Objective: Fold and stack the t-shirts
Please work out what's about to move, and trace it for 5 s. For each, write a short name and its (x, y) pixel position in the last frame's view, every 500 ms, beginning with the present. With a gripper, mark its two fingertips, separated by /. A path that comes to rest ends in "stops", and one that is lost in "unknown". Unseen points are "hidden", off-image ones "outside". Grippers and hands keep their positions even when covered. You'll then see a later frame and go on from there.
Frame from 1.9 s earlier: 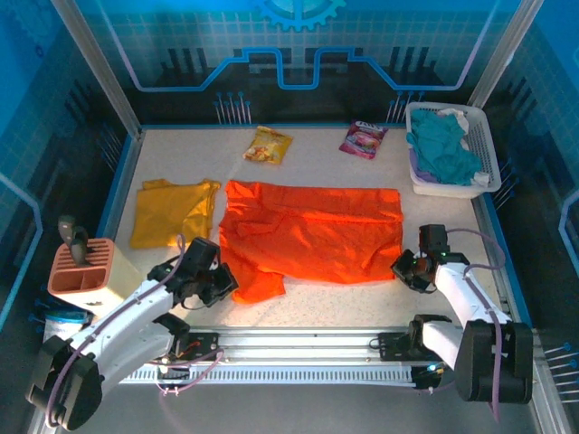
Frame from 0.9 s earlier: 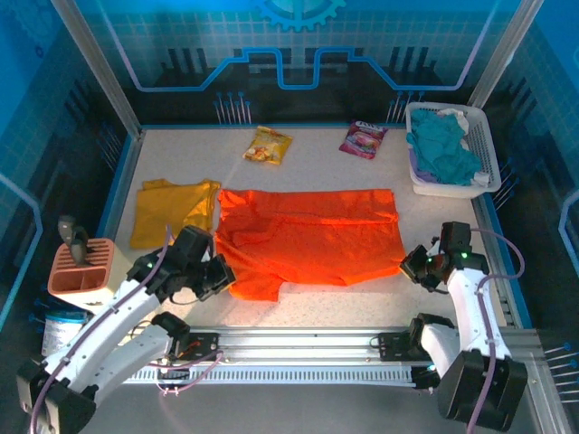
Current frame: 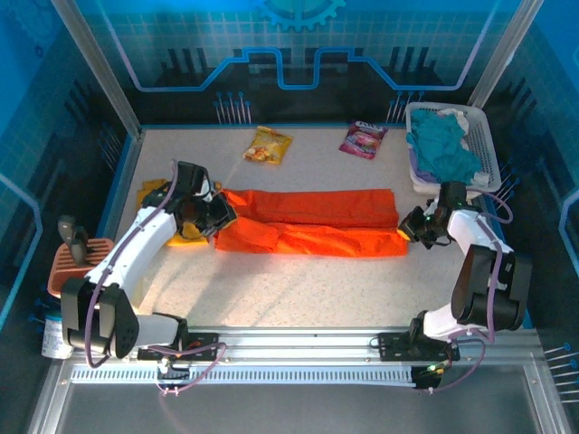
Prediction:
robot's left gripper: (234, 219)/(235, 219) (238, 214)/(238, 214) (235, 212)/(236, 212) (225, 209)/(236, 197) (243, 245)/(257, 232) (249, 243)/(260, 229) (255, 237)/(266, 224) (258, 220)/(270, 208) (265, 201)/(278, 194) (253, 196)/(266, 188) (259, 219)/(270, 214)
robot's right gripper: (400, 231)/(400, 231) (394, 222)/(394, 222) (388, 214)/(398, 226) (383, 217)/(397, 232) (382, 216)/(397, 232) (382, 219)/(397, 234) (382, 219)/(396, 235) (382, 221)/(397, 236) (386, 222)/(401, 238) (371, 199)/(386, 206) (362, 207)/(370, 211)

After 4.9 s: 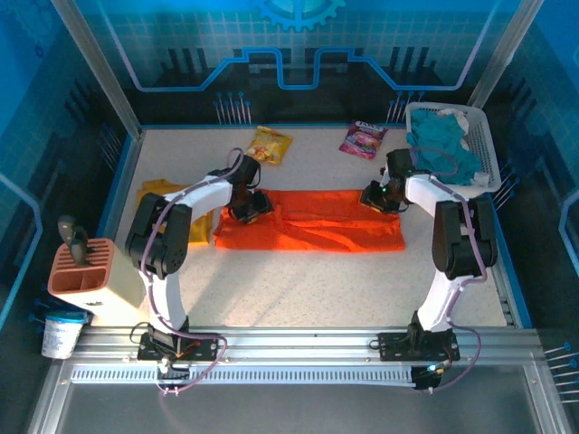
orange t-shirt: (309, 221) (314, 219) (322, 231) (317, 241) (314, 246) (312, 250) (314, 247) (319, 238) (324, 230) stops
robot's left gripper: (257, 218)/(268, 213) (267, 214)/(278, 209) (282, 207)/(293, 204) (306, 198)/(316, 196) (319, 203)/(329, 200) (277, 177)/(289, 171) (250, 242)/(262, 236) (255, 257)/(267, 251) (268, 271)/(282, 266) (277, 292)/(292, 288) (283, 307)/(297, 303)
robot's right gripper: (363, 203)/(372, 207) (357, 216)/(364, 218) (348, 247)/(357, 249) (318, 276)/(326, 279) (300, 273)/(311, 276) (295, 194)/(313, 196) (294, 206)/(311, 206) (314, 191)/(331, 193) (310, 179)/(333, 184) (339, 208)/(361, 213) (361, 282)/(376, 288)

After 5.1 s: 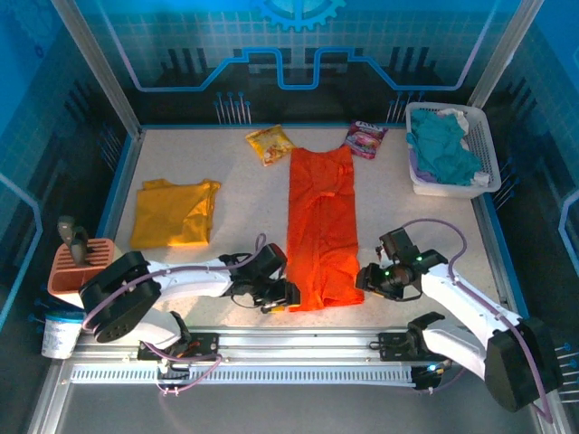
orange t-shirt: (324, 230) (324, 230) (324, 231) (326, 233) (326, 234) (326, 226) (323, 206) (322, 200) stops
robot's left gripper: (284, 308)/(298, 305) (286, 308)/(298, 305) (290, 307)/(296, 306) (291, 306)/(303, 303) (294, 306)/(300, 305) (304, 283)/(304, 283) (305, 232)/(305, 232) (301, 212)/(301, 212) (299, 209)/(301, 208) (296, 205)/(302, 201) (280, 191)/(292, 183)
robot's right gripper: (359, 286)/(372, 291) (353, 293)/(364, 297) (357, 299)/(359, 300) (360, 304)/(368, 307) (363, 307)/(369, 309) (358, 280)/(358, 281) (355, 236)/(355, 236) (347, 204)/(347, 204) (352, 205)/(352, 205) (350, 199)/(351, 199) (343, 188)/(360, 199)

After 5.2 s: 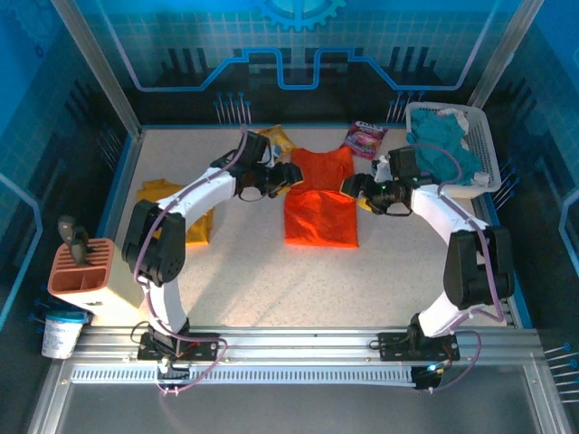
robot's left gripper: (290, 189)/(302, 181) (311, 233)/(321, 226) (294, 235)/(305, 229) (316, 201)/(326, 194) (330, 207)/(337, 200) (311, 208)/(320, 202) (285, 251)/(295, 246) (286, 253)/(295, 248) (285, 244)/(294, 240) (291, 240)/(298, 236) (295, 239)/(296, 239)
robot's right gripper: (342, 192)/(357, 203) (329, 228)/(343, 241) (335, 230)/(349, 243) (342, 204)/(356, 218) (346, 217)/(360, 232) (357, 231)/(371, 241) (353, 237)/(365, 243) (352, 239)/(363, 244) (353, 239)/(362, 243) (354, 239)/(362, 242) (356, 237)/(357, 238)

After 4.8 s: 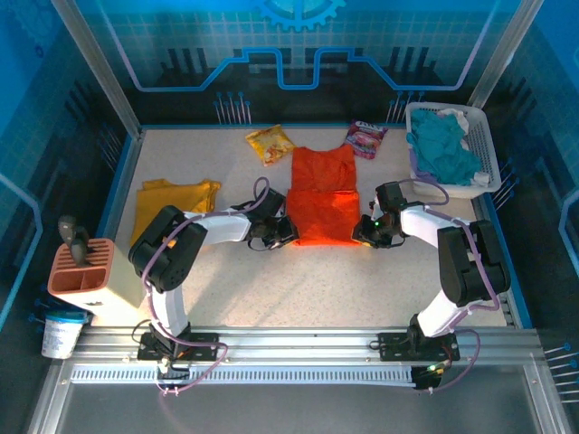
orange t-shirt: (324, 196) (323, 196) (323, 213) (326, 242) (328, 240) (326, 227) (326, 215) (327, 210) (327, 203) (327, 198) (328, 193)
robot's left gripper: (294, 240)/(297, 239) (295, 240)/(296, 240) (295, 257)/(295, 256) (296, 291)/(296, 291) (295, 270)/(296, 269) (290, 238)/(291, 238) (295, 215)/(296, 215) (298, 202)/(298, 202) (300, 193)/(301, 193) (296, 184)/(301, 179) (285, 168)/(294, 160)
robot's right gripper: (355, 238)/(361, 241) (356, 236)/(356, 237) (360, 249)/(361, 249) (370, 276)/(370, 276) (372, 257)/(372, 257) (366, 230)/(366, 230) (366, 211)/(366, 211) (366, 200)/(366, 200) (363, 188)/(363, 189) (358, 178)/(358, 179) (352, 155)/(368, 168)

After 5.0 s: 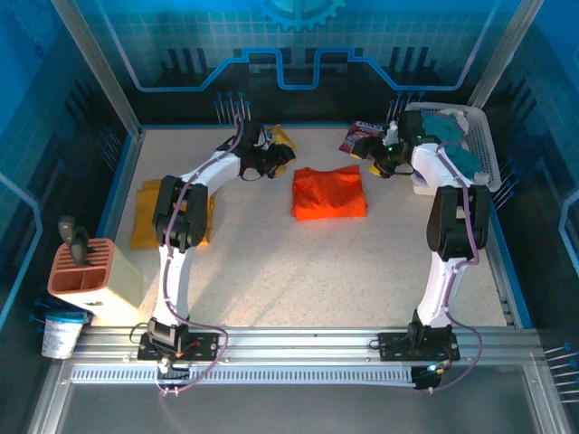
orange t-shirt: (328, 193) (328, 193) (328, 193) (330, 192) (334, 214) (336, 241) (336, 254) stops
robot's left gripper: (285, 168)/(294, 160) (286, 211)/(295, 203) (296, 217)/(302, 213) (302, 215)/(303, 215) (301, 224)/(301, 224) (301, 275)/(302, 274) (284, 251)/(295, 245) (289, 228)/(300, 229) (297, 240)/(308, 243) (301, 240)/(307, 242) (305, 243)/(306, 243)
robot's right gripper: (352, 155)/(367, 168) (359, 206)/(375, 217) (357, 206)/(369, 212) (360, 207)/(362, 208) (364, 223)/(364, 223) (373, 267)/(373, 267) (370, 249)/(388, 256) (365, 229)/(377, 232) (362, 228)/(373, 230) (363, 232)/(370, 234) (369, 232)/(369, 233)

